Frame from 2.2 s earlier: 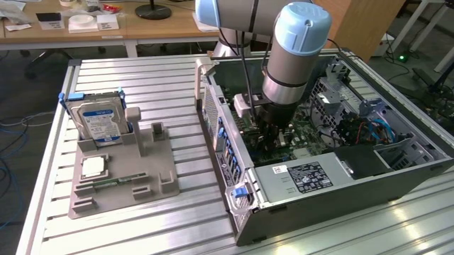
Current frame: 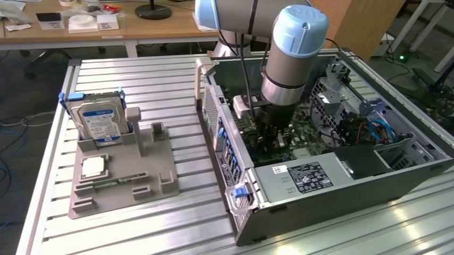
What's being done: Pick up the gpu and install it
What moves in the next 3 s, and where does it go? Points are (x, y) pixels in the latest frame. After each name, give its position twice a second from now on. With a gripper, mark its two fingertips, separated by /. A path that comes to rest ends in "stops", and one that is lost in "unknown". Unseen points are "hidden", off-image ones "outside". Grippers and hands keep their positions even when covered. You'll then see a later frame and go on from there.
gripper: (261, 147)/(264, 153) (261, 147)/(264, 153) (260, 147)/(264, 154) (261, 144)/(265, 152) (263, 138)/(267, 146) (265, 132)/(269, 140) (267, 127)/(271, 135)

